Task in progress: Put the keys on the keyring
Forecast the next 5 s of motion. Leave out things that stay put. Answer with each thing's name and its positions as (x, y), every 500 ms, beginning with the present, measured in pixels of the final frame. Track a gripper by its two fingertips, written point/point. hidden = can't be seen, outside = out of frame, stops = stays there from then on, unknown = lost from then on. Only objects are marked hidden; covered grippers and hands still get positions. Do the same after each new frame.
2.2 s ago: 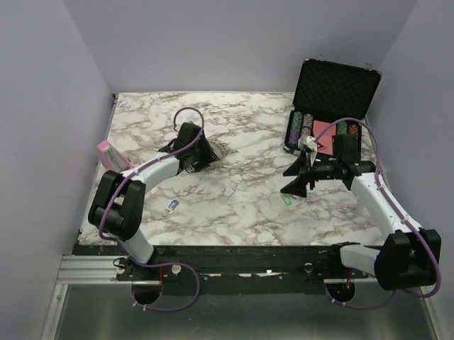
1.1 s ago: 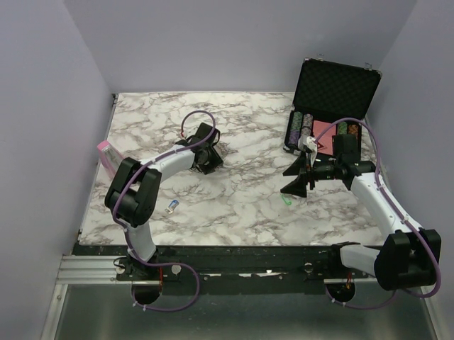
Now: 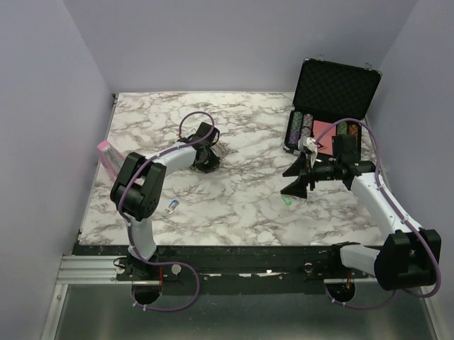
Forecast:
robot's left gripper: (214, 168)/(216, 166) (214, 167)/(214, 166) (215, 165)/(215, 165) (216, 166)/(216, 166) (214, 168)/(214, 168) (209, 175)/(209, 175) (209, 174)/(209, 174) (204, 169)/(209, 167) (198, 176)/(204, 175) (203, 171)/(206, 171) (203, 175)/(205, 175)

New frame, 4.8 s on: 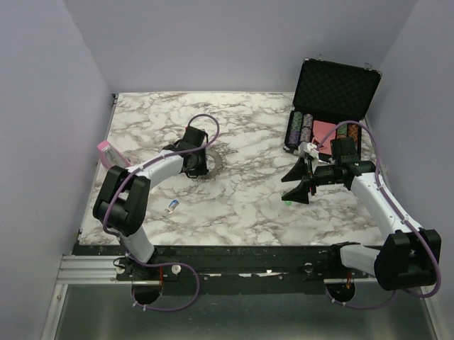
metal keyring disc with keys: (206, 163) (206, 163) (206, 163) (206, 161) (205, 165) (207, 175) (216, 173) (227, 177) (238, 182) (244, 186) (244, 188)
robot's left gripper: (203, 173)/(206, 173) (203, 175)/(205, 175) (203, 177)/(204, 177) (204, 176)/(204, 176) (206, 160)/(206, 160) (200, 167)/(200, 167) (211, 161)/(211, 161) (233, 160)/(233, 160) (242, 168)/(242, 168) (243, 170)/(243, 170) (242, 172)/(242, 172)
robot's right gripper: (282, 197)/(282, 180) (282, 197)/(282, 180) (282, 197)/(282, 180) (282, 198)/(282, 181) (283, 204)/(281, 184) (281, 213)/(274, 193) (280, 198)/(273, 177) (260, 186)/(249, 166) (254, 189)/(245, 170) (250, 187)/(243, 169) (250, 191)/(244, 177)

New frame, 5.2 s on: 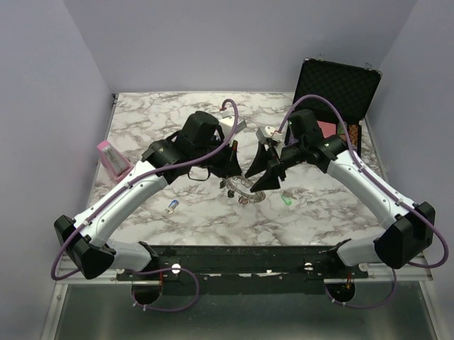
metal keyring disc with keys: (245, 189) (242, 193) (242, 196) (234, 194) (229, 187) (231, 181) stops
robot's left gripper: (242, 172)/(242, 172) (242, 174)/(242, 174) (242, 176)/(242, 176) (232, 180)/(232, 180) (231, 163)/(231, 163) (219, 150)/(227, 150) (201, 154)/(216, 156) (205, 166)/(215, 168) (211, 165)/(217, 172) (225, 152)/(229, 157) (225, 154)/(229, 154)
robot's right gripper: (250, 190)/(245, 177) (249, 192)/(243, 180) (247, 193)/(244, 186) (261, 199)/(256, 181) (272, 197)/(273, 179) (277, 192)/(279, 175) (279, 190)/(282, 173) stops

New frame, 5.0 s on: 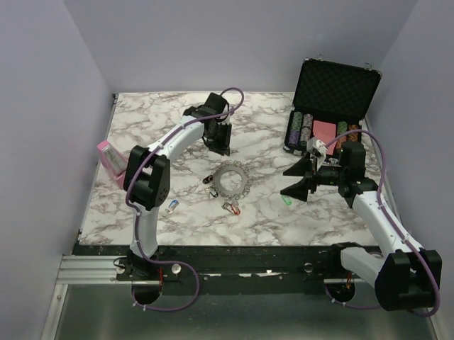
robot's left gripper: (225, 154)/(229, 154) (228, 157)/(232, 156) (228, 155)/(232, 154) (230, 155)/(234, 155) (228, 158)/(232, 158) (228, 160)/(232, 160) (227, 161)/(230, 161) (227, 162)/(229, 161) (228, 162)/(228, 162) stops

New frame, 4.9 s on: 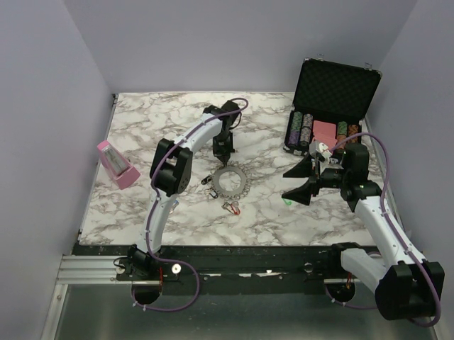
metal keyring disc with keys: (230, 181) (227, 175) (228, 162) (237, 180) (242, 199) (240, 196) (245, 205) (240, 209) (242, 203) (245, 209) (243, 215)
robot's left gripper: (226, 164)/(226, 164) (221, 158)/(221, 158) (223, 153)/(223, 153) (233, 162)/(233, 162) (241, 175)/(241, 175) (243, 182)/(243, 182) (242, 185)/(242, 185) (241, 189)/(241, 189) (243, 188)/(243, 188) (243, 193)/(243, 193) (243, 199)/(243, 199)
robot's right gripper: (282, 194)/(284, 175) (283, 195)/(283, 176) (283, 189)/(280, 166) (266, 181)/(256, 160) (253, 193)/(246, 179) (254, 205)/(249, 193) (257, 212)/(250, 195) (256, 211)/(250, 193) (257, 216)/(248, 199) (254, 199)/(246, 179) (258, 210)/(255, 202)

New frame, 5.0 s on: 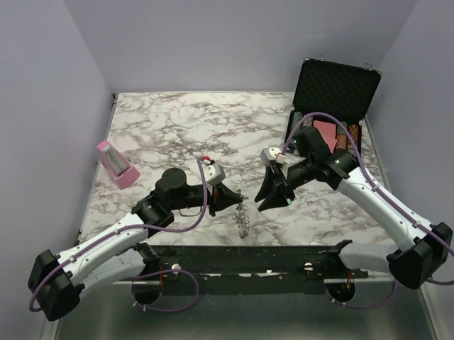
metal keyring disc with keys: (243, 215) (244, 213) (244, 213) (245, 213) (246, 210) (249, 203) stops
robot's left gripper: (243, 199)/(243, 199) (244, 197)/(244, 197) (244, 198)/(244, 198) (245, 197)/(245, 197) (246, 197)/(246, 197) (228, 181)/(237, 206) (241, 180)/(248, 194) (252, 180)/(255, 188) (253, 181)/(255, 188) (254, 186)/(254, 186) (245, 190)/(245, 190)
robot's right gripper: (258, 209)/(255, 201) (254, 210)/(250, 201) (248, 202)/(245, 190) (247, 201)/(245, 196) (246, 198)/(246, 198) (253, 186)/(253, 186) (257, 184)/(257, 184) (256, 185)/(256, 185) (255, 185)/(255, 185) (255, 186)/(255, 186) (256, 192)/(253, 182)

